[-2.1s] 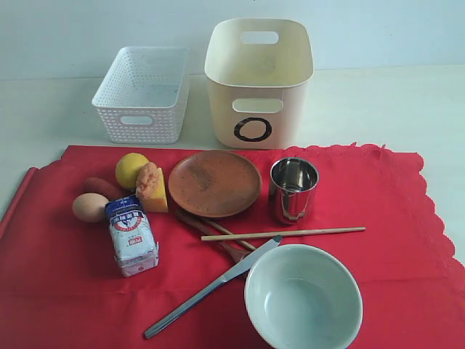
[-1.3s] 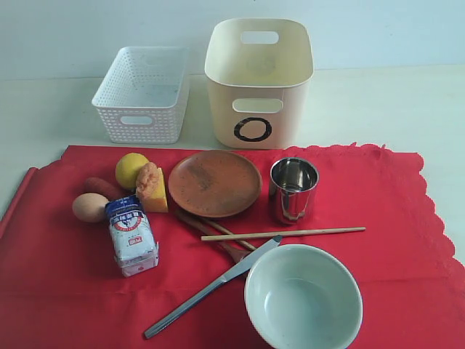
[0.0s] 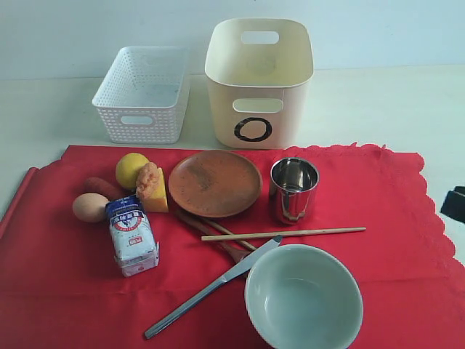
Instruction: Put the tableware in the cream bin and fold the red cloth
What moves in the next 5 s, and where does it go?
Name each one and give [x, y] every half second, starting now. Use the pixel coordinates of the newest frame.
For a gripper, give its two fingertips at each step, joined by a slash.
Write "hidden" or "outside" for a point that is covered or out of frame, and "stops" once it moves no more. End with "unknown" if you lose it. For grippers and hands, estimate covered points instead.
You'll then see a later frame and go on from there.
fried chicken nugget: [147, 180] [147, 180] [147, 180] [147, 180] hidden hidden hidden hidden [132, 53] [144, 57] hidden
robot's right gripper: [454, 197]/[454, 198] [389, 229]/[390, 229] [363, 212]/[374, 212] [205, 189]/[238, 176] [123, 196]/[170, 164] [120, 190]/[163, 160] [135, 192]/[162, 168] [111, 75]/[147, 55] [115, 72]/[148, 57] [122, 76]/[154, 67] [117, 82]/[161, 69]

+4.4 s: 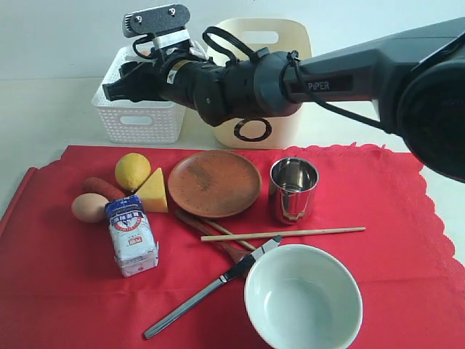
fried chicken nugget: [144, 56] [145, 60] hidden [170, 90] hidden hidden hidden [169, 89] stops
blue and white milk carton: [132, 236] [132, 236] [132, 236] [132, 236] [132, 236] [132, 236] [130, 237] [121, 240] [118, 240] [113, 210] [100, 136]
robot's right gripper: [122, 74]/[154, 65] [122, 81]/[157, 72] [118, 94]/[167, 78] [129, 103]/[178, 77] [127, 118]/[173, 89] [105, 206]/[144, 161] [111, 264]/[152, 222] [110, 267]/[135, 235] [112, 264]/[133, 237] [115, 267]/[135, 239] [96, 156]/[119, 130]

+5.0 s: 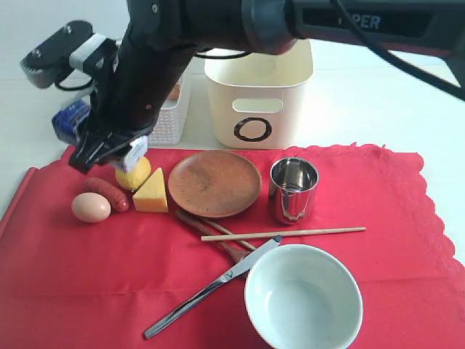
blue and white milk carton: [100, 136] [98, 42] [116, 64] [118, 61] [132, 91] [136, 90] [140, 90] [140, 89] [140, 89] [140, 89] hidden
yellow lemon: [133, 171] [133, 171] [133, 171] [133, 171] [133, 171] [133, 171] [133, 171] [133, 171] [135, 171] [136, 172] [125, 141]
robot's right gripper: [96, 156]/[119, 130] [89, 71]/[116, 52] [103, 83]/[129, 67] [103, 77]/[130, 63] [96, 65]/[145, 57] [86, 72]/[137, 64] [88, 109]/[134, 85] [103, 148]/[144, 119] [114, 181]/[145, 153] [116, 179]/[143, 155] [107, 157]/[135, 132]

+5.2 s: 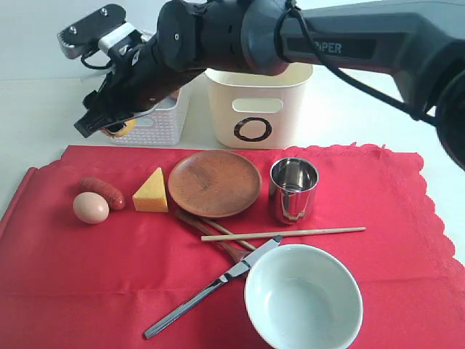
yellow lemon: [118, 121] [151, 69] hidden hidden [136, 110] [153, 112] hidden hidden hidden hidden [157, 112]
brown egg: [91, 208] [91, 208] [91, 208] [91, 208] [91, 208] [91, 208] [85, 209] [79, 210] [76, 211] hidden hidden
robot's right gripper: [95, 125]/[126, 101] [132, 62]/[166, 49] [136, 72]/[169, 58] [139, 84]/[171, 70] [132, 82]/[177, 70] [117, 89]/[163, 69] [57, 179]/[97, 136] [61, 241]/[87, 189] [69, 249]/[84, 214] [36, 225]/[68, 185] [55, 245]/[79, 209]

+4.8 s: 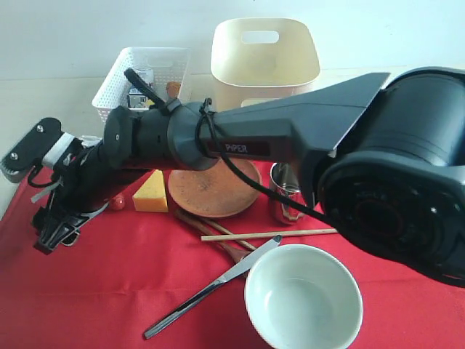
brown egg: hidden hidden [50, 207] [71, 140] [120, 54] hidden hidden hidden hidden [131, 116] hidden
robot's right gripper: [44, 236]/[74, 195] [57, 243]/[78, 210] [42, 237]/[64, 203] [65, 170]/[90, 139] [105, 72]/[138, 57] [122, 91]/[153, 79] [124, 88]/[155, 78] [125, 90]/[156, 80] [118, 92]/[155, 80] [108, 103]/[148, 91] [113, 131]/[149, 111]

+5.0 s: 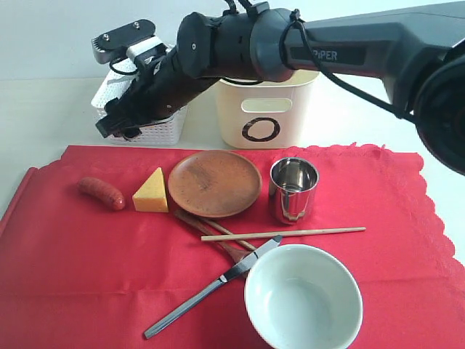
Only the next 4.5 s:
red sausage: [102, 193] [102, 193] [101, 194] [101, 194] [109, 157] [128, 86] [135, 111] [138, 121] stops
robot's right gripper: [113, 131]/[149, 111] [90, 204]/[116, 169] [102, 205]/[113, 187] [102, 205]/[113, 187] [93, 174]/[108, 158] [137, 78]/[156, 71] [134, 73]/[170, 62] [133, 92]/[174, 79] [129, 91]/[170, 75] [133, 112]/[171, 89]

